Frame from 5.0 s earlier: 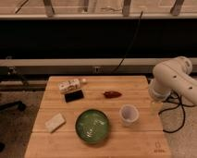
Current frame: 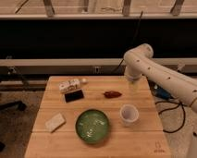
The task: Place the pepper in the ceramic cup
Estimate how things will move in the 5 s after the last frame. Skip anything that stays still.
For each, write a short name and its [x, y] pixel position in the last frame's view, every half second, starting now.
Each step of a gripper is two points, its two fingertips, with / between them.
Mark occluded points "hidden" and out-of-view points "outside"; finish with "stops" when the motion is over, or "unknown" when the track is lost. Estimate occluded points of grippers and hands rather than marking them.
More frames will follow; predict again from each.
robot's right gripper: [132, 95]/[125, 78] [129, 96]/[122, 79] [127, 97]/[119, 80] [125, 98]/[117, 82] [124, 99]/[116, 83] [122, 100]/[114, 85] [121, 101]/[113, 86] [120, 102]/[112, 87] [120, 102]/[111, 87] [119, 102]/[110, 88] [118, 102]/[109, 88]

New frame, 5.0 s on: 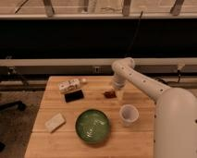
dark red pepper: [112, 95] [114, 94] [115, 94] [117, 94] [119, 94] [120, 93] [122, 93] [123, 93] [125, 92] [126, 92] [128, 92]
robot's right gripper: [118, 102]/[109, 88] [117, 102]/[109, 88] [117, 102]/[108, 88] [115, 102]/[108, 92] [112, 99]/[110, 96] [111, 95]/[111, 94] [112, 92]/[112, 91] [114, 90]/[113, 89] [116, 89]/[115, 88] [121, 91]/[120, 90] [127, 94]/[126, 93]

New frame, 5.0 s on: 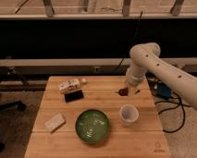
dark red pepper: [128, 92] [128, 94] [129, 96] [129, 98] [130, 100] [130, 102] [131, 104] [132, 106] [132, 108] [131, 110] [130, 110]
robot's right gripper: [127, 94]/[126, 93] [131, 97]/[131, 96] [134, 100]/[133, 99] [135, 105]/[135, 104] [134, 108]/[133, 107] [133, 110]/[133, 109] [133, 111]/[132, 109] [133, 111]/[132, 109] [134, 114]/[130, 107] [135, 116]/[128, 105] [136, 122]/[124, 104]

